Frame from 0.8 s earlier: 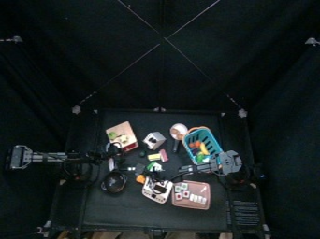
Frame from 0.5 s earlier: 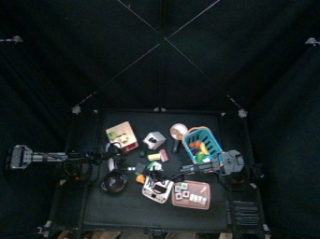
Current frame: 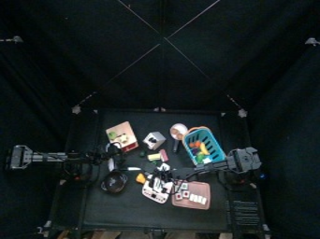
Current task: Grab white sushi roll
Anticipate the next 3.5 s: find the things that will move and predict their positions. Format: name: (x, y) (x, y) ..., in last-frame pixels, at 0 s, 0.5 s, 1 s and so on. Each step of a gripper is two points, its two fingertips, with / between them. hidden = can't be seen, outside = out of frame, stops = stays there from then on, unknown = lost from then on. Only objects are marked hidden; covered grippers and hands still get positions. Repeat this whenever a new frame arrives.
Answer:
black spatula: (153, 170) (170, 177) (181, 179) (192, 181) (198, 183) (198, 186) (195, 190) (194, 191)
robot's right gripper: (150, 187)/(153, 178) (170, 194)/(172, 185) (183, 198)/(186, 190) (192, 198)/(196, 190) (195, 199)/(199, 190) (196, 205)/(200, 195) stops

